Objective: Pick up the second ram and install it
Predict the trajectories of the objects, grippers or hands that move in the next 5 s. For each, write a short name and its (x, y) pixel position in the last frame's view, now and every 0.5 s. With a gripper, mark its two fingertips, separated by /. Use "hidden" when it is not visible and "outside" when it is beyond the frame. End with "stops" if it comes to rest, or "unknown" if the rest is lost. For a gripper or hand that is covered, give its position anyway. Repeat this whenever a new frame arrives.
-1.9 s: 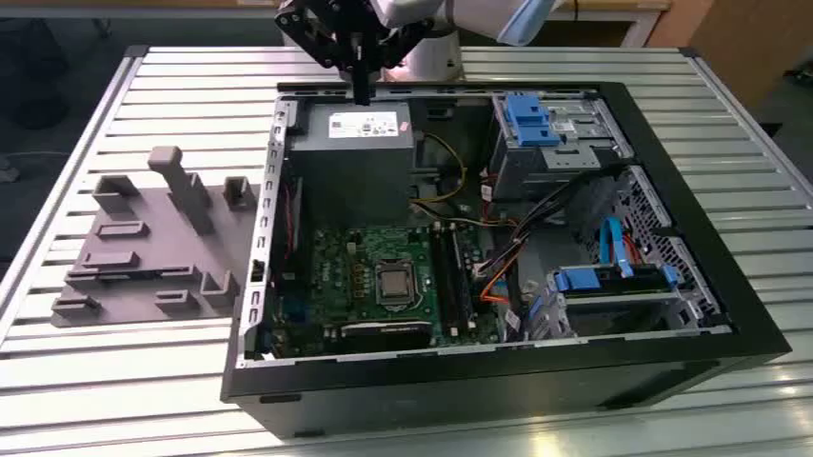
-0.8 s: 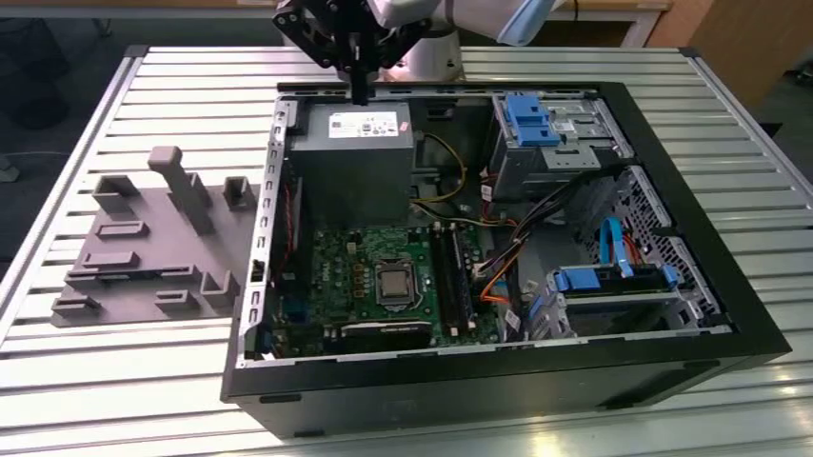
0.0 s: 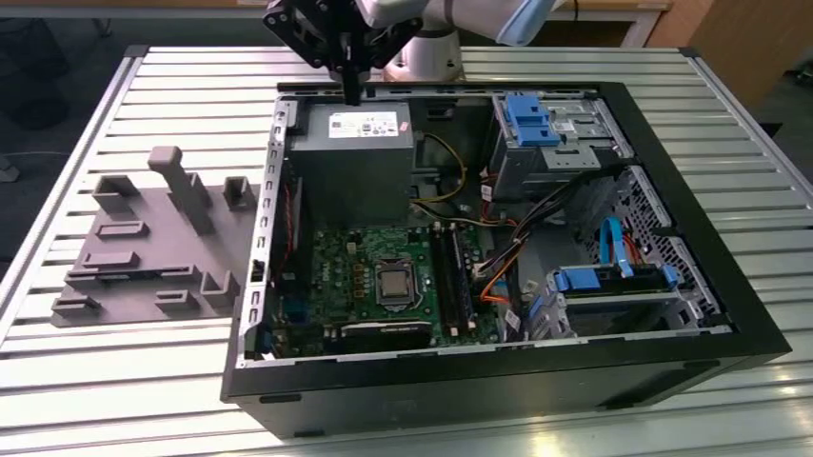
gripper: (351, 108)/(349, 108) (347, 108)/(345, 108) (345, 108)/(342, 108) (342, 108)/(339, 108) (340, 108)/(337, 108) (338, 108)/(336, 108) (336, 108)/(334, 108) (335, 109)/(332, 109) stops

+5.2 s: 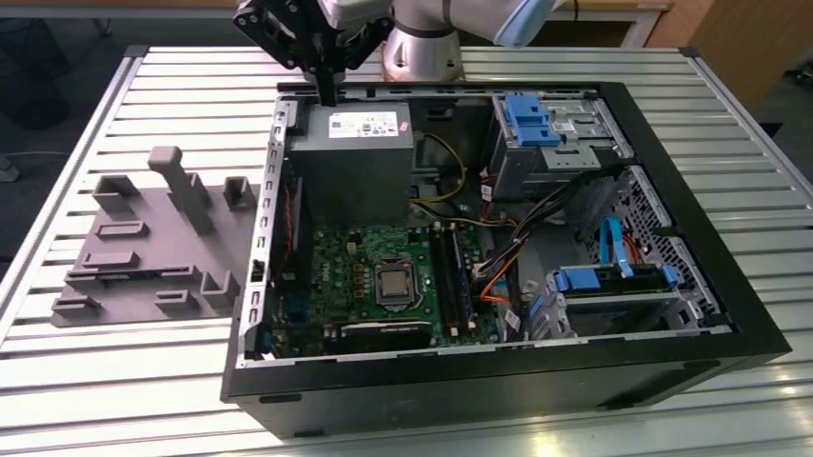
gripper: (328, 109)/(326, 109) (326, 109)/(323, 109) (324, 110)/(321, 110) (322, 110)/(320, 110) (321, 110)/(318, 110) (319, 110)/(316, 110) (316, 110)/(313, 110) (313, 111)/(310, 111) (309, 111)/(307, 111) (304, 111)/(301, 111) (301, 113)/(298, 113)

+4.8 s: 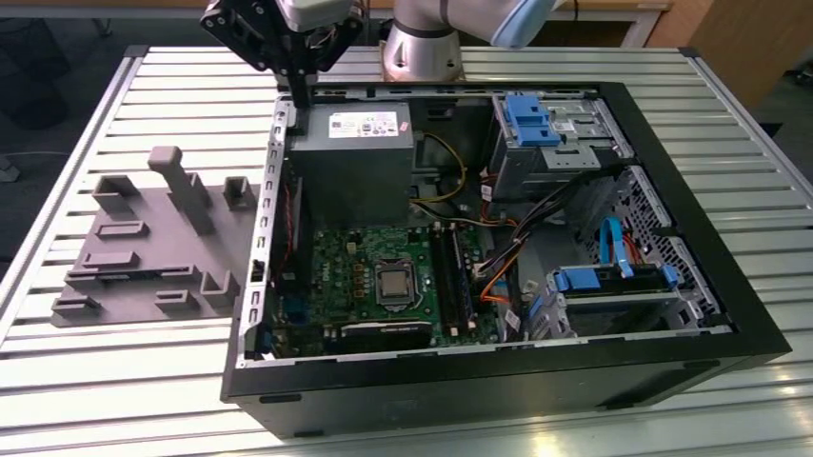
gripper: (302, 112)/(299, 112) (299, 115)/(296, 115) (289, 116)/(286, 116) (282, 117)/(279, 117) (272, 117)/(270, 117) (270, 117)/(267, 117) (267, 117)/(264, 117) (259, 118)/(256, 118) (253, 118)/(250, 118) (249, 118)/(246, 118) (246, 118)/(243, 118)

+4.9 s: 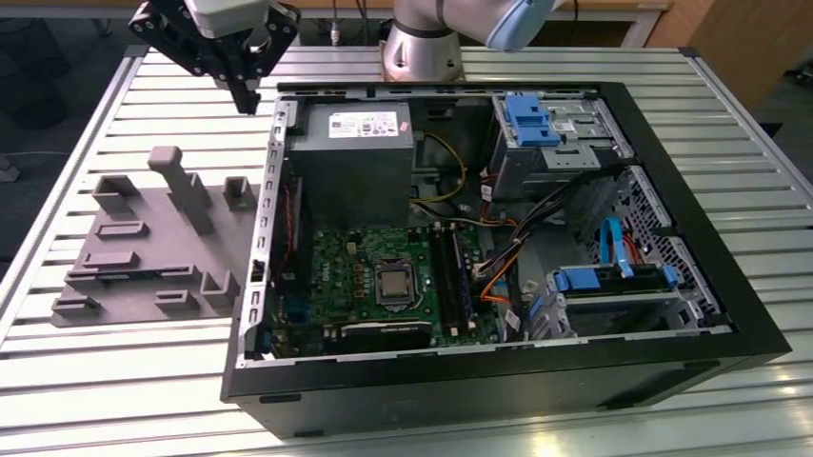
gripper: (247, 118)/(244, 118) (244, 119)/(241, 119) (241, 119)/(238, 119) (238, 119)/(235, 119) (235, 120)/(232, 120) (232, 120)/(229, 120) (229, 121)/(226, 121) (226, 121)/(223, 121) (223, 121)/(220, 121) stops

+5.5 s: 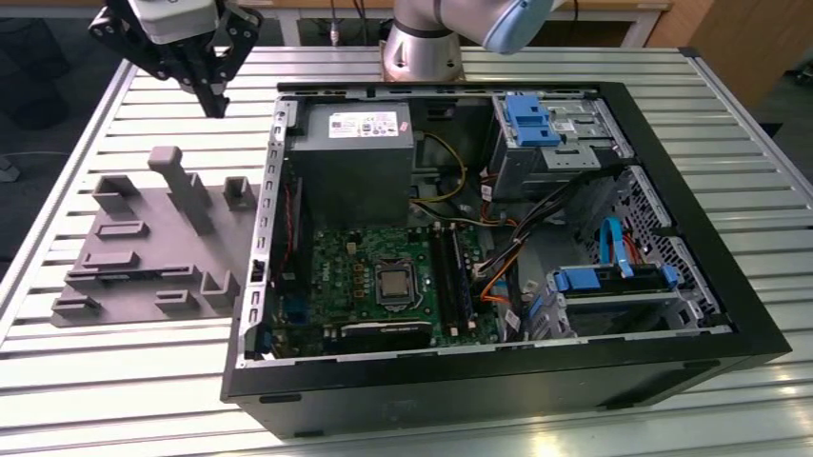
gripper: (215, 123)/(212, 123) (213, 123)/(210, 123) (210, 124)/(208, 124) (208, 124)/(205, 124) (205, 124)/(203, 124) (203, 125)/(200, 125) (201, 125)/(198, 125) stops

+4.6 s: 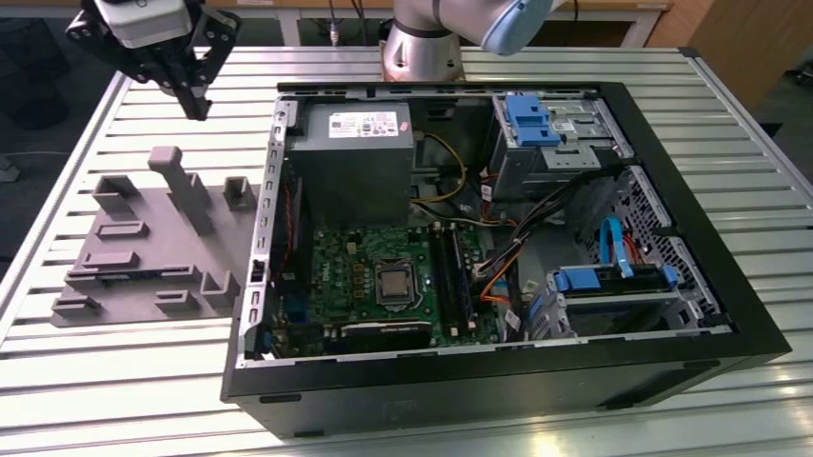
gripper: (197, 125)/(194, 126) (195, 126)/(192, 126) (192, 126)/(189, 126) (191, 126)/(188, 126) (190, 126)/(187, 126) (188, 126)/(185, 126) (186, 126)/(183, 126) stops

